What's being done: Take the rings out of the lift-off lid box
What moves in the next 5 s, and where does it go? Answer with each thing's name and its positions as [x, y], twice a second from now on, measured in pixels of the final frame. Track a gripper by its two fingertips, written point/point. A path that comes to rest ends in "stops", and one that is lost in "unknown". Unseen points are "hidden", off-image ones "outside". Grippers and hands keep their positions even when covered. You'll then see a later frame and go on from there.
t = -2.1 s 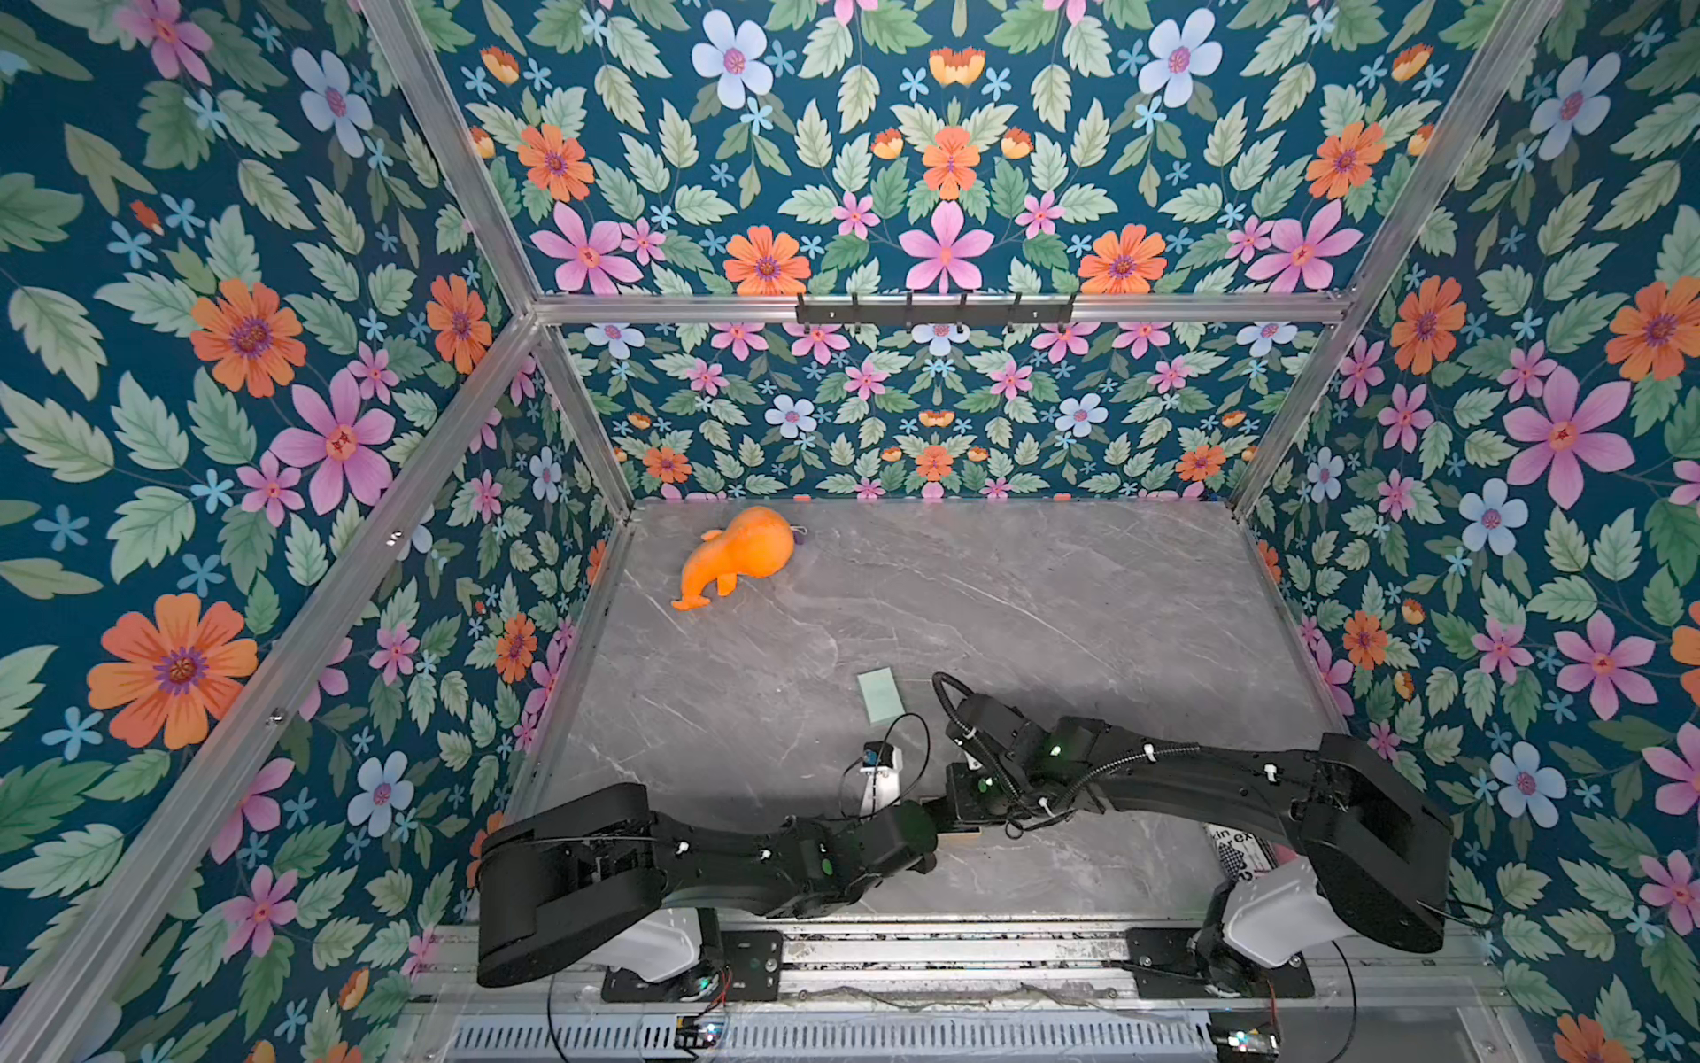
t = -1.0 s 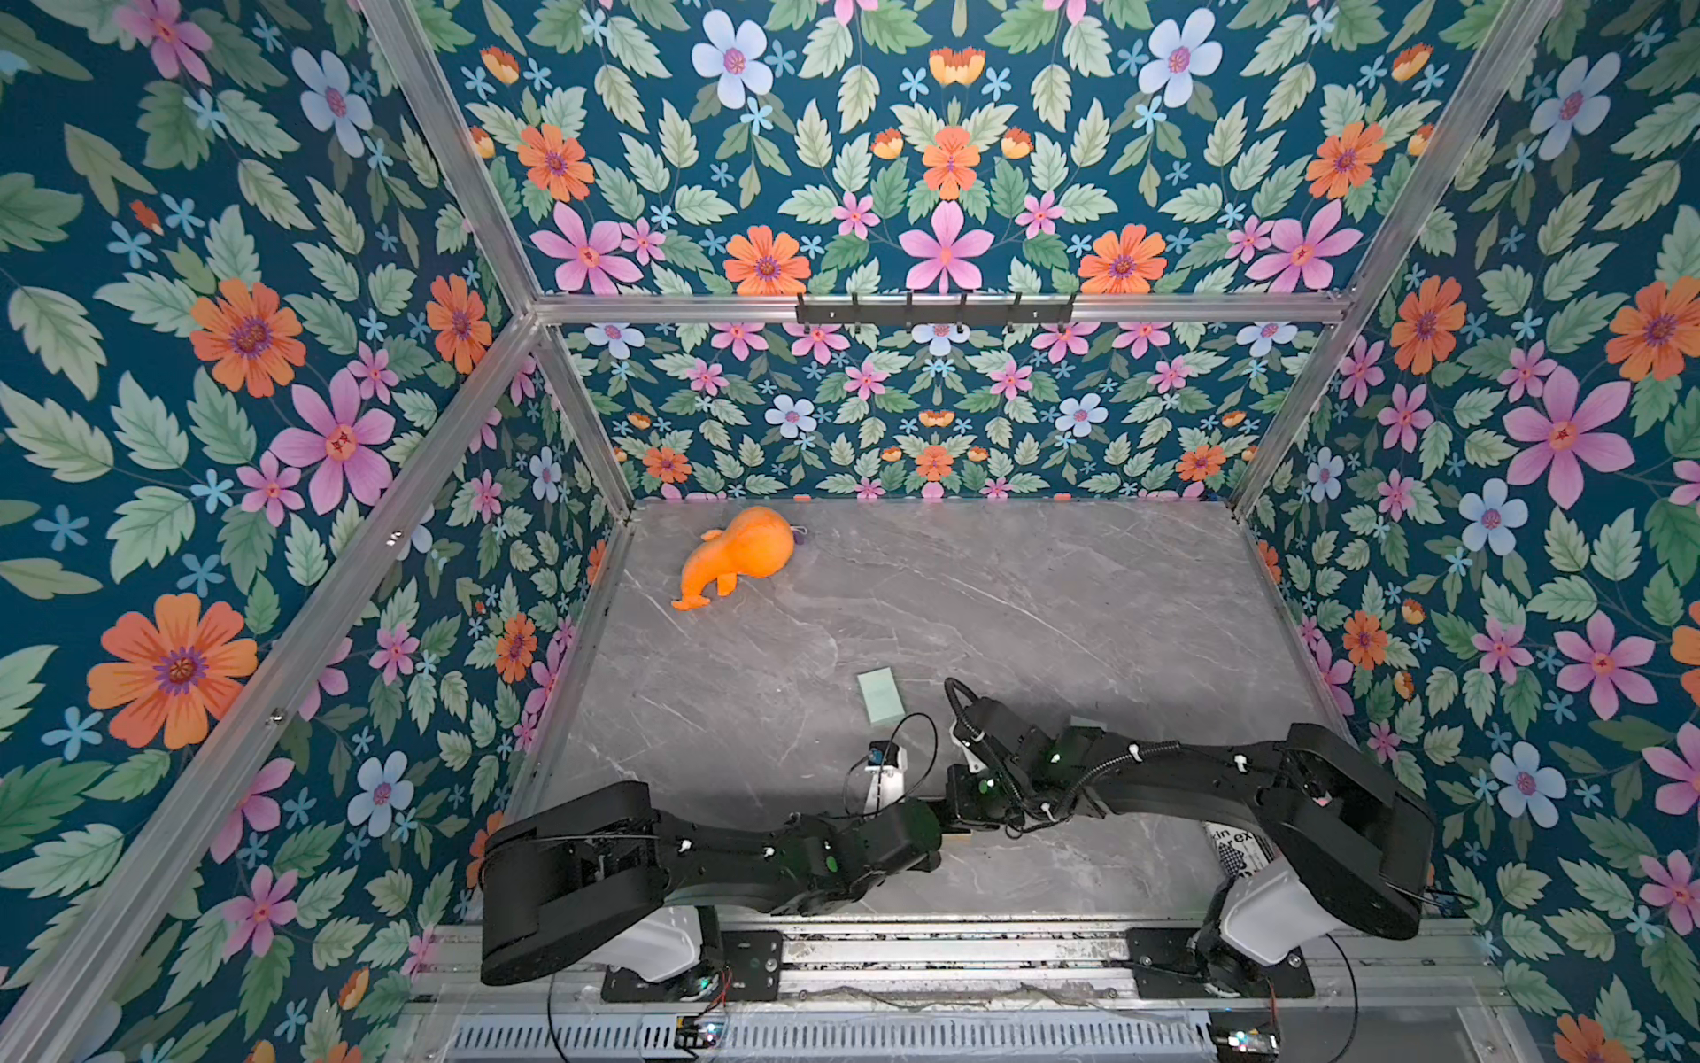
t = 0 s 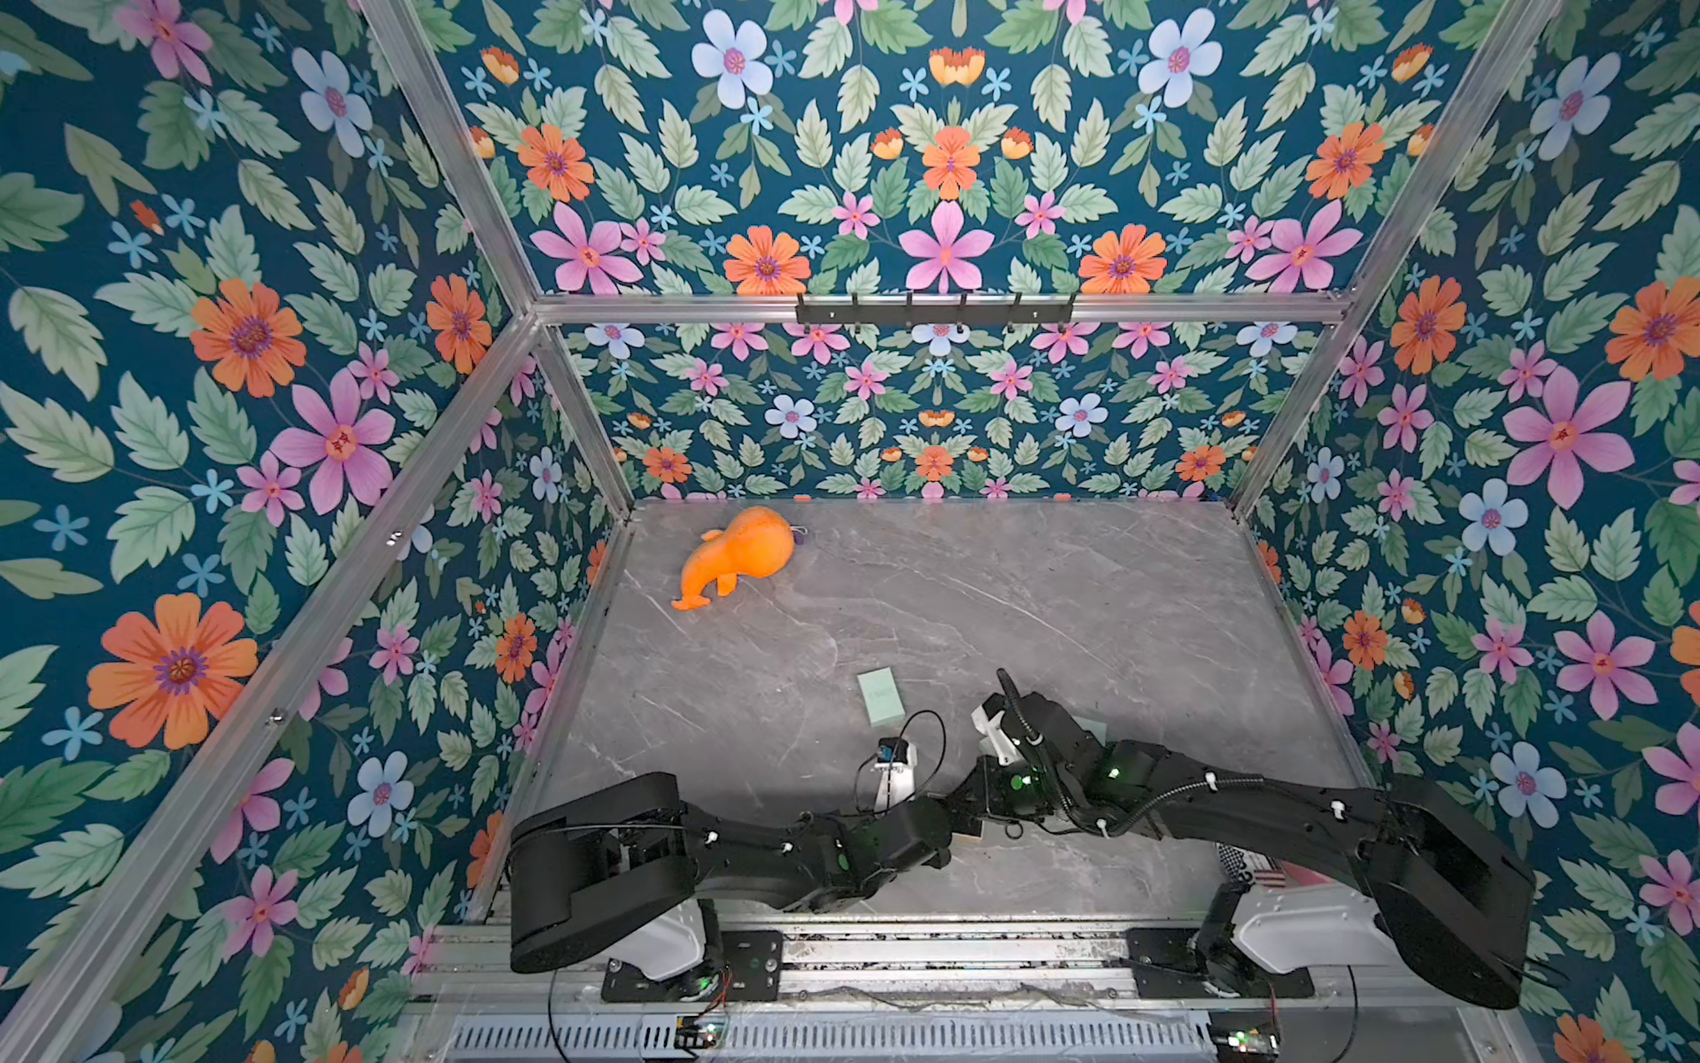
robot's left gripper: [921, 815]/[940, 815] [904, 799]/[934, 802] [895, 766]/[937, 771] [861, 779]/[907, 781] [855, 780]/[901, 781] [852, 800]/[901, 799] [880, 823]/[941, 819] [886, 837]/[949, 822] [900, 837]/[957, 815] stops
robot's right gripper: [951, 801]/[955, 802] [996, 815]/[1000, 816] [991, 823]/[995, 824] [993, 819]/[1006, 821] [974, 811]/[998, 812] [965, 812]/[990, 812] [959, 815]/[983, 815] [985, 779]/[1029, 783] [1070, 753]/[1132, 774] [1068, 748]/[1125, 763] [1067, 746]/[1116, 757]

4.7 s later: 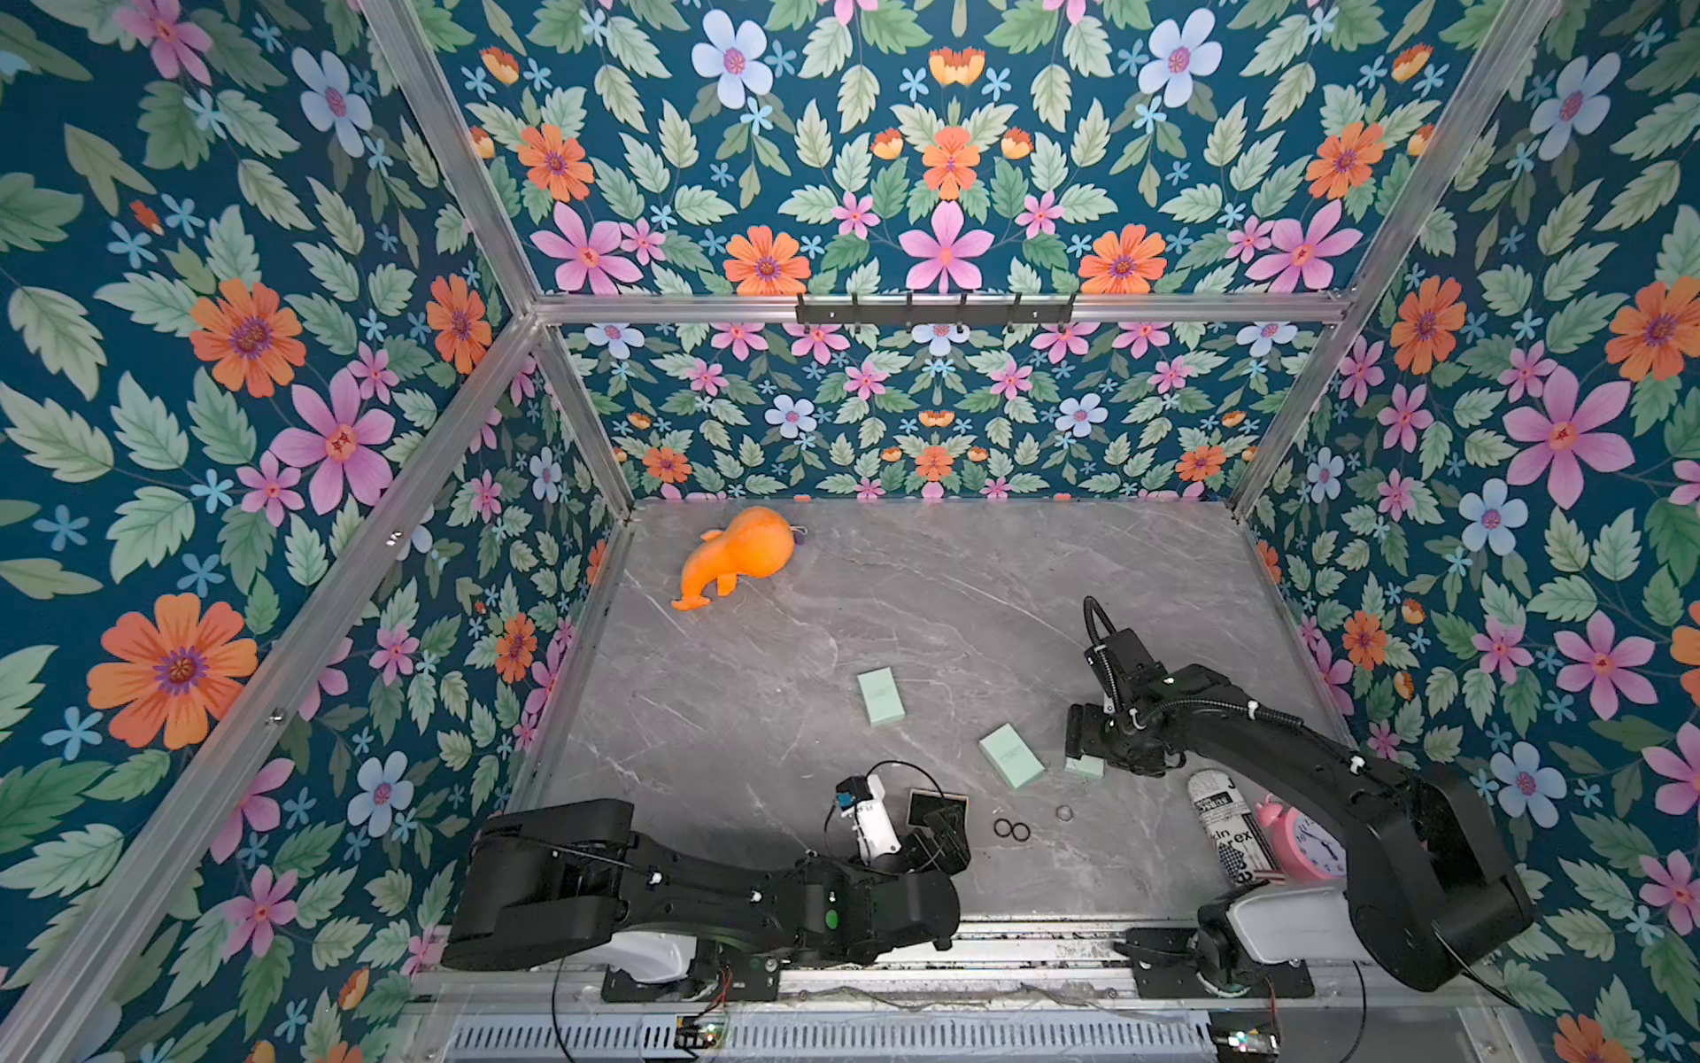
tan box base with black insert: [935, 813] [938, 816] [945, 808] [952, 800] [959, 792] stops
mint green box lid: [1084, 747] [1084, 747] [1076, 750] [1068, 754] [1060, 757] [1016, 769] [972, 781] stops
robot's left gripper: [905, 839]/[959, 812] [907, 832]/[959, 804] [907, 815]/[958, 784] [930, 781]/[981, 751] [901, 735]/[957, 710] [791, 701]/[861, 686] [733, 689]/[811, 685] [719, 692]/[797, 689] stops
robot's right gripper: [1068, 747]/[1122, 760] [1068, 746]/[1111, 756] [1071, 750]/[1104, 757] [1073, 750]/[1105, 757] [1045, 762]/[1076, 764] [981, 775]/[1012, 769] [955, 786]/[987, 778] stops

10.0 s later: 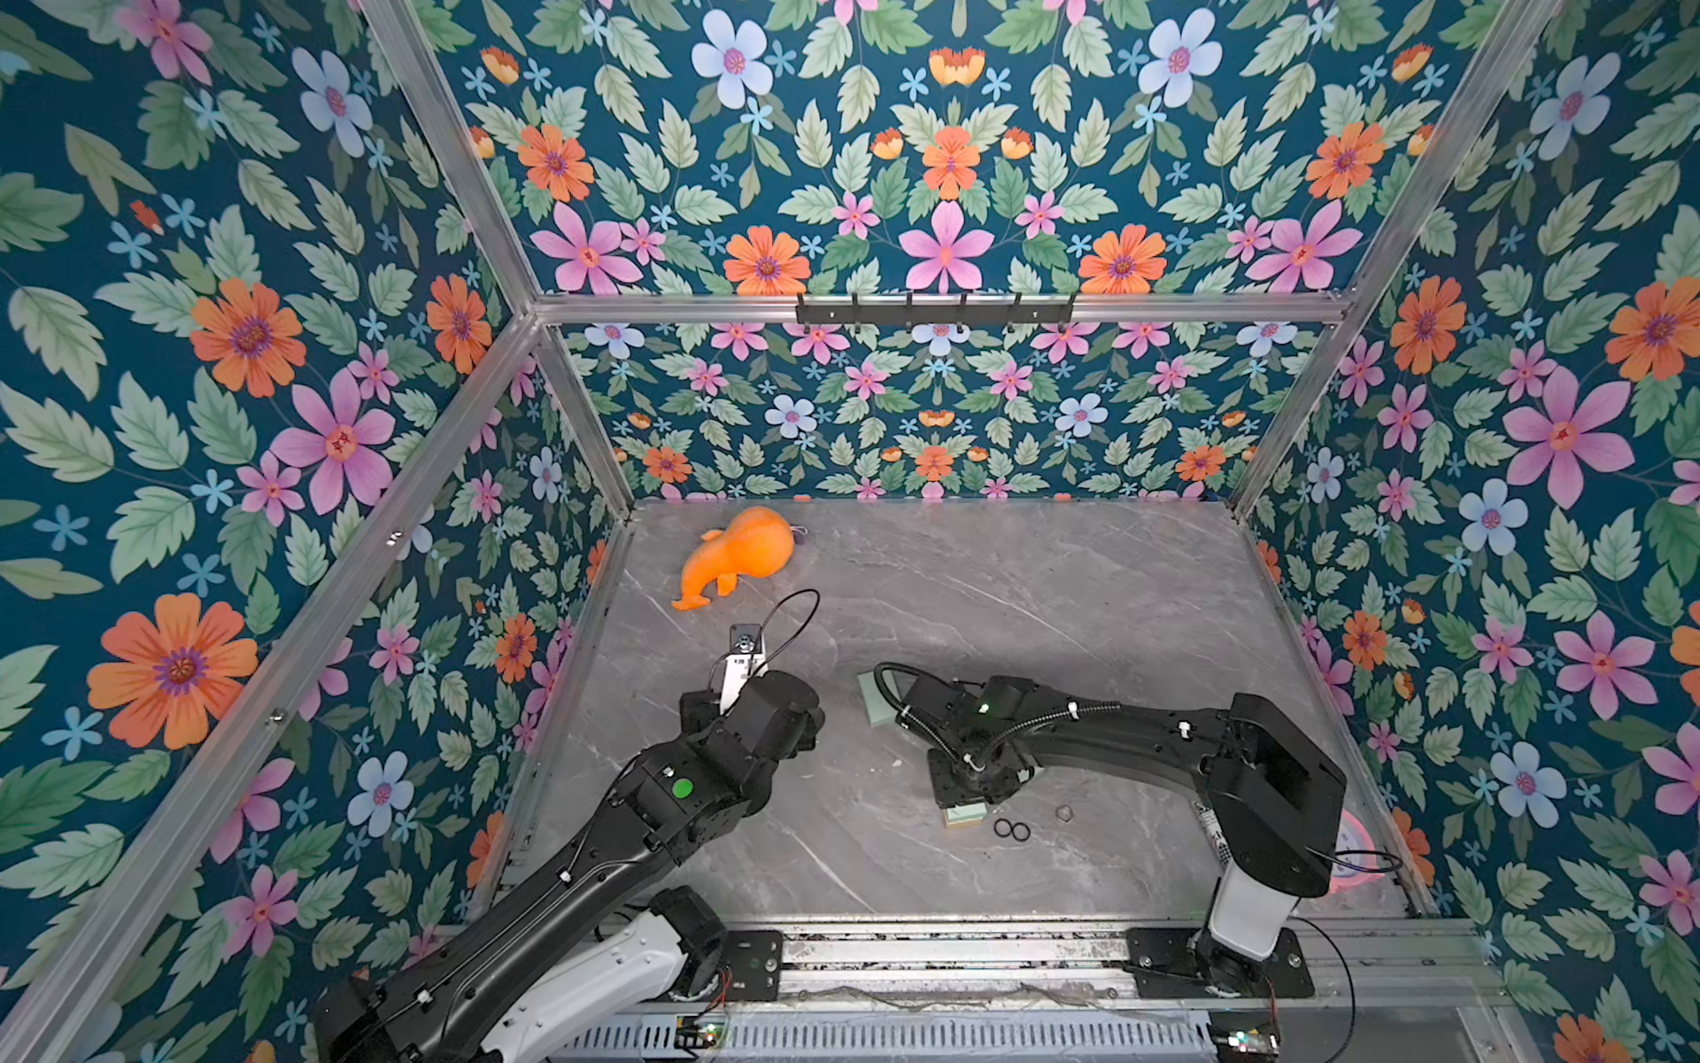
robot's right gripper: [946, 794]/[979, 789] [945, 790]/[978, 785] [946, 796]/[980, 791] [942, 796]/[975, 791] [942, 796]/[975, 791] [942, 797]/[975, 793] [936, 787]/[979, 781] [947, 786]/[955, 784] [952, 794]/[957, 793] [933, 776]/[955, 773] [881, 717]/[938, 699]

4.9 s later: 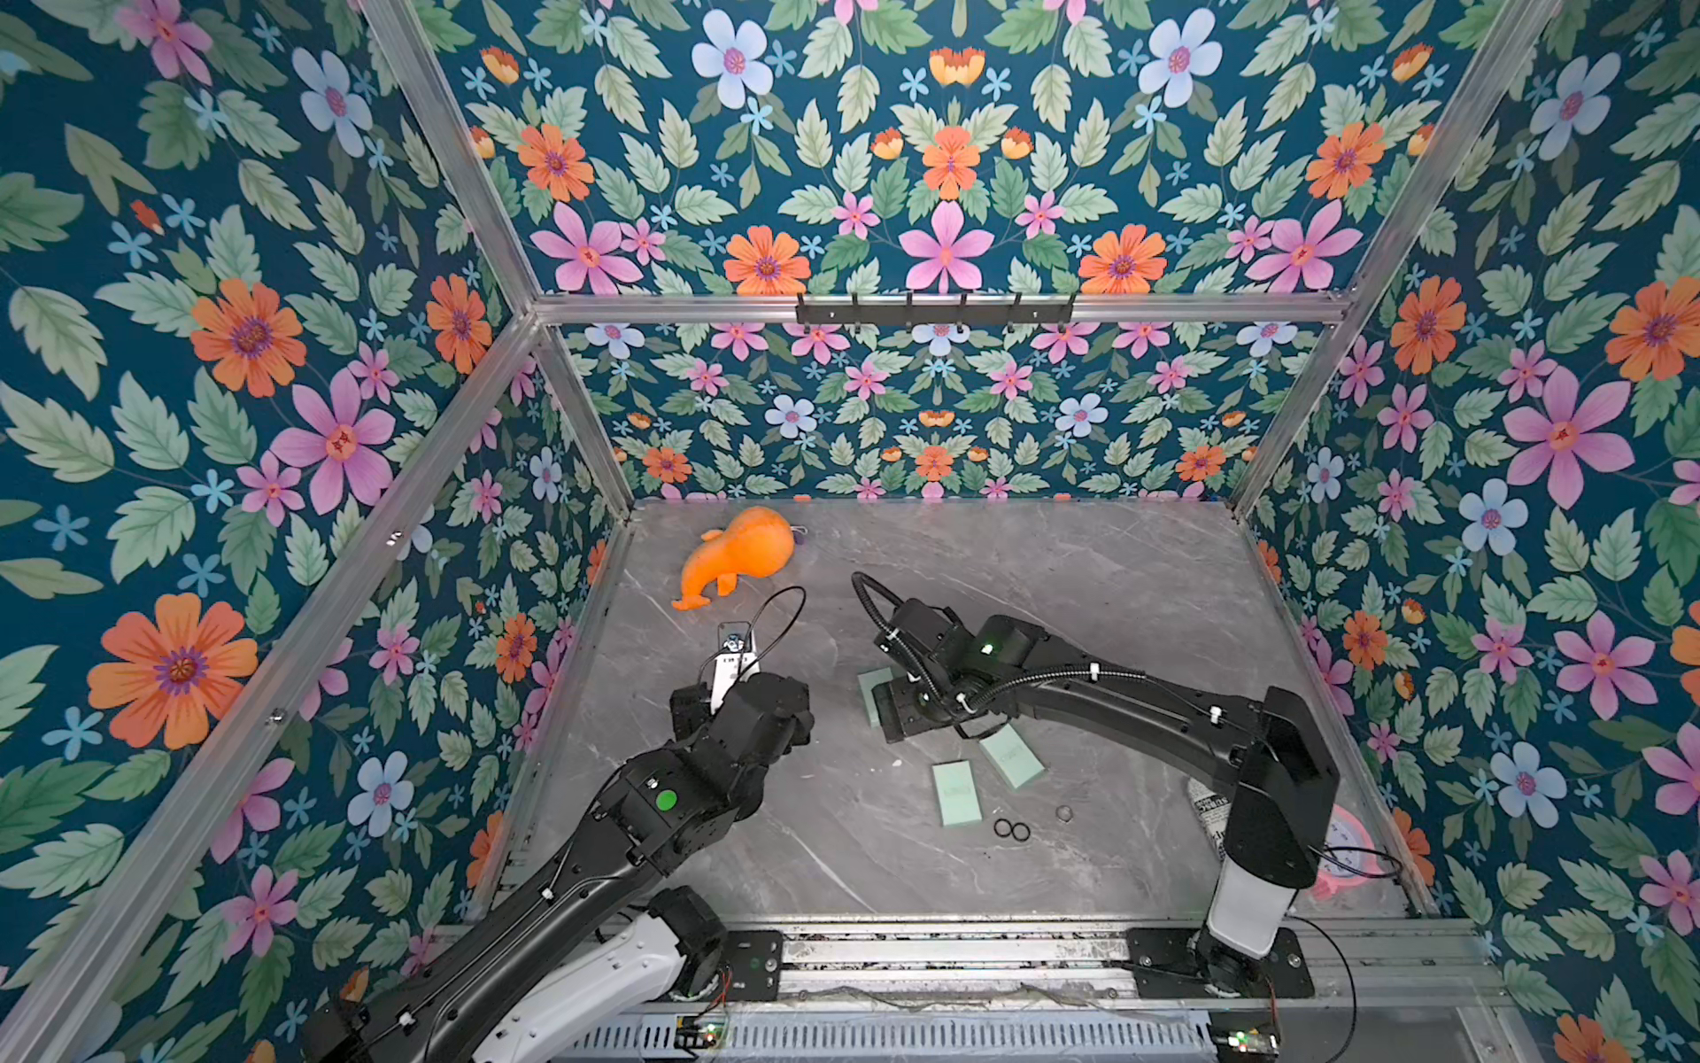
mint green box lid: [879, 694] [879, 694] [879, 694] [881, 693] [883, 692] [886, 690] [895, 684] [903, 678] [911, 694] [919, 710] [912, 717]
robot's left gripper: [711, 686]/[791, 683] [681, 692]/[763, 681] [686, 691]/[768, 681] [687, 690]/[768, 680] [687, 688]/[768, 679] [688, 687]/[768, 678] [687, 687]/[768, 678] [722, 685]/[799, 687] [807, 696]/[869, 732] [871, 709]/[911, 773] [875, 697]/[914, 761]
robot's right gripper: [884, 718]/[941, 702] [866, 704]/[917, 689] [869, 705]/[914, 689] [866, 702]/[906, 689] [863, 692]/[905, 679] [866, 695]/[904, 683] [873, 699]/[902, 690] [889, 685]/[921, 676] [925, 709]/[955, 702] [913, 718]/[938, 711] [905, 729]/[927, 721]

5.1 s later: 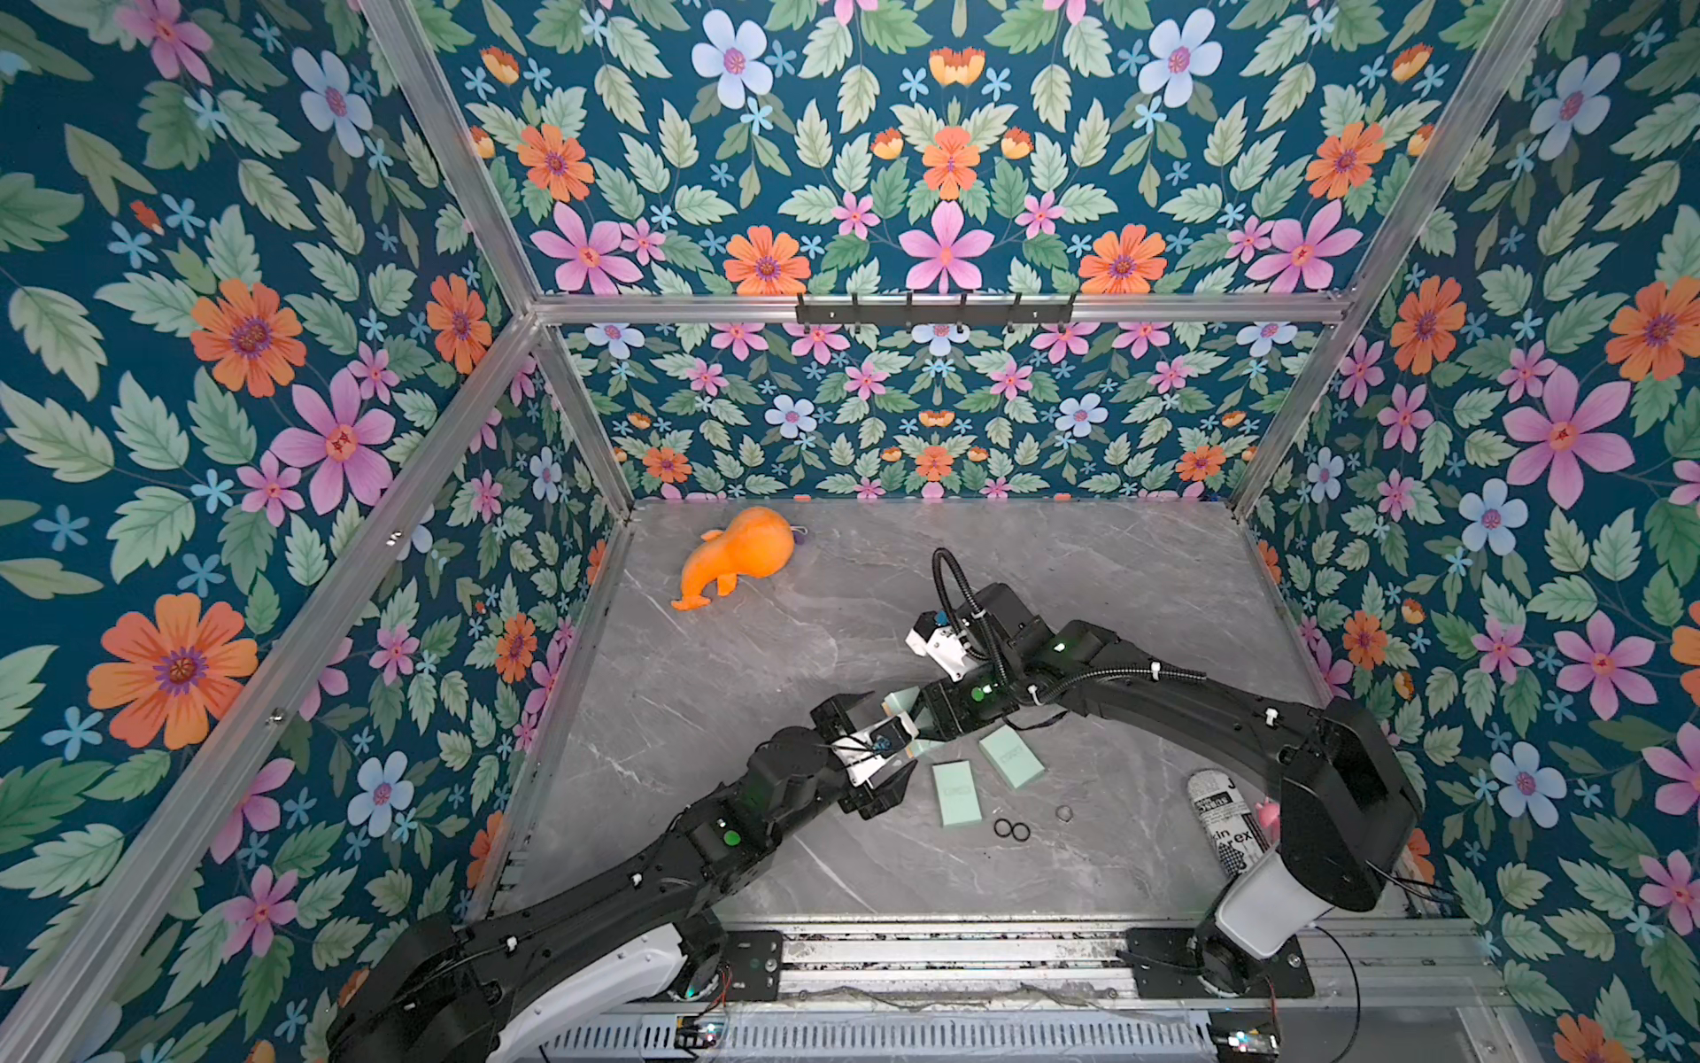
tan box base with black insert: [906, 725] [903, 725] [903, 725] [903, 723] [904, 722] [906, 720] [904, 725] [897, 701] [884, 692] [875, 710] [869, 722]
mint green box lid: [911, 718] [909, 718] [908, 718] [906, 715] [908, 712] [911, 710] [931, 695] [996, 694] [1055, 711] [1064, 723] [1065, 731]
tan box base with black insert: [906, 725] [903, 725] [903, 725] [903, 723] [904, 722] [906, 720] [904, 725] [897, 701] [884, 692] [875, 710] [869, 722]
robot's left gripper: [875, 695]/[914, 760] [878, 695]/[916, 756] [879, 696]/[914, 752] [880, 697]/[912, 749] [881, 698]/[911, 747] [886, 697]/[916, 746] [886, 715]/[911, 766] [871, 682]/[909, 723] [852, 700]/[902, 716] [846, 722]/[897, 728] [840, 732]/[890, 735]
robot's right gripper: [904, 730]/[927, 721] [902, 732]/[924, 724] [900, 730]/[921, 722] [899, 727]/[921, 719] [898, 725]/[920, 717] [904, 719]/[926, 712] [910, 706]/[930, 701] [986, 701]/[1010, 701] [1046, 721]/[1076, 726] stops

